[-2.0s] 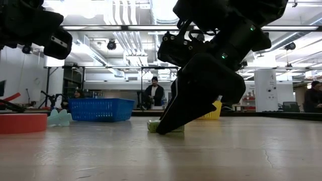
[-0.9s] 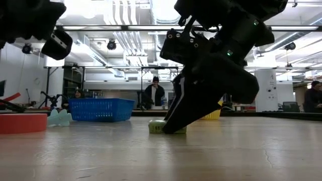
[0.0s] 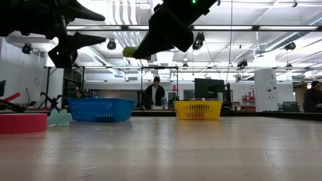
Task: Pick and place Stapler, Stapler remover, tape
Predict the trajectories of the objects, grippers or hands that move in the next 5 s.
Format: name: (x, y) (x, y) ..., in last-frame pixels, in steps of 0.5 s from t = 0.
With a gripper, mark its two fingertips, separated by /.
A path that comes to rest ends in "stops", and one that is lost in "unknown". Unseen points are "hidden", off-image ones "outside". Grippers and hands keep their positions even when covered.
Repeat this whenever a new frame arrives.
small green stapler: (137, 53) (130, 39) (129, 37) (116, 51) (104, 65) hidden hidden hidden hidden hidden hidden
robot's left gripper: (105, 29)/(104, 8) (117, 36)/(119, 11) (125, 33)/(128, 12) (128, 29)/(129, 26) (108, 52)/(110, 50) (97, 72)/(100, 70) (98, 75)/(99, 74) (97, 76)/(101, 73) (95, 76)/(104, 71) (97, 73)/(105, 67) (101, 57)/(107, 47)
robot's right gripper: (137, 56)/(138, 53) (130, 43)/(132, 40) (129, 41)/(131, 38) (128, 41)/(130, 37) (159, 58)/(162, 53) (171, 64)/(174, 59) (170, 65)/(173, 60) (169, 64)/(172, 59) (166, 62)/(170, 58) stops

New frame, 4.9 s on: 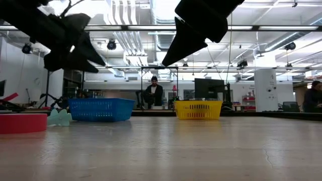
mint staple remover: (58, 118) (58, 118) (58, 118) (58, 118) (58, 118) (58, 118) (58, 118) (58, 118) (63, 114) (82, 87) (105, 56)
robot's left gripper: (99, 65)/(106, 56) (96, 42)/(98, 29) (80, 50)/(81, 38) (77, 46)/(80, 34) (77, 43)/(81, 31) (73, 50)/(75, 32) (63, 83)/(67, 70) (53, 108)/(60, 102) (56, 112)/(59, 110) (86, 76)/(86, 76) (105, 46)/(105, 46)
robot's right gripper: (166, 64)/(170, 60) (156, 58)/(160, 56) (145, 55)/(151, 55) (138, 58)/(144, 59) (128, 56)/(130, 60) (125, 56)/(126, 59) (133, 67)/(134, 70) (137, 72)/(137, 76) (138, 75)/(139, 78) (134, 70)/(136, 74) (121, 50)/(125, 58)

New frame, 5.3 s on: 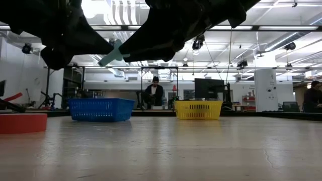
robot's left gripper: (115, 38)/(115, 38) (117, 40)/(117, 40) (116, 39)/(116, 39) (117, 39)/(119, 33) (118, 38)/(122, 29) (118, 38)/(122, 29) (118, 38)/(122, 29) (119, 38)/(122, 29) (117, 36)/(119, 25) (75, 76)/(74, 68) (40, 95)/(34, 82)
robot's right gripper: (122, 51)/(125, 59) (123, 52)/(125, 58) (123, 55)/(123, 55) (157, 57)/(157, 57) (299, 19)/(299, 19) outside outside outside outside outside outside

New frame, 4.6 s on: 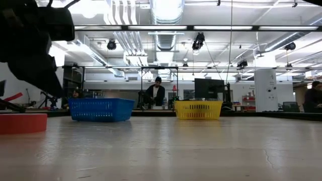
red tape roll: (17, 123) (17, 123) (17, 123) (21, 123) (57, 86) (98, 37) (118, 4) (124, 1) hidden hidden hidden
robot's left gripper: (65, 83)/(64, 75) (38, 94)/(32, 82) (24, 103)/(17, 95) (30, 117)/(24, 113) (50, 97)/(48, 95) (106, 15)/(105, 9) outside outside outside outside outside
robot's right gripper: outside outside outside outside outside/(283, 3) outside/(250, 2) (236, 14)/(232, 19) (214, 18)/(212, 21) (190, 4)/(190, 8) outside outside

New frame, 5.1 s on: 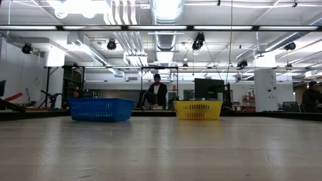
red tape roll: hidden hidden hidden hidden hidden (175, 11) (185, 39) (198, 74) (200, 95) hidden hidden
robot's left gripper: outside outside outside outside outside outside outside outside outside (123, 3)/outside (73, 62)/(66, 39)
robot's right gripper: outside outside outside outside outside outside/(169, 0) (193, 53)/(193, 53) (206, 77)/(207, 77) (203, 94)/(204, 94) (199, 94)/(203, 93) (191, 66)/(197, 67)

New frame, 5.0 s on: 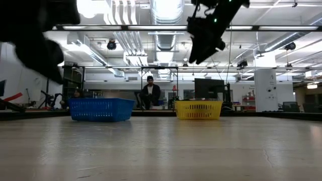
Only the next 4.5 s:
pinkish-red tape roll: hidden hidden hidden hidden (124, 51) (128, 42) (132, 33) (133, 29) (140, 39) (163, 61)
robot's left gripper: (73, 62)/(66, 39) outside outside (51, 84)/(47, 81) (123, 39)/(125, 38) (128, 18)/(131, 18) (128, 16)/(131, 16) (129, 17)/(132, 17) (127, 17)/(135, 17) (123, 17)/(138, 16)
robot's right gripper: (191, 66)/(197, 67) (189, 47)/(194, 51) (189, 45)/(194, 50) (194, 43)/(198, 50) outside/(176, 21) (154, 25)/(160, 39) (143, 17)/(151, 33) (136, 20)/(142, 31) (140, 32)/(143, 37) (166, 57)/(169, 60)

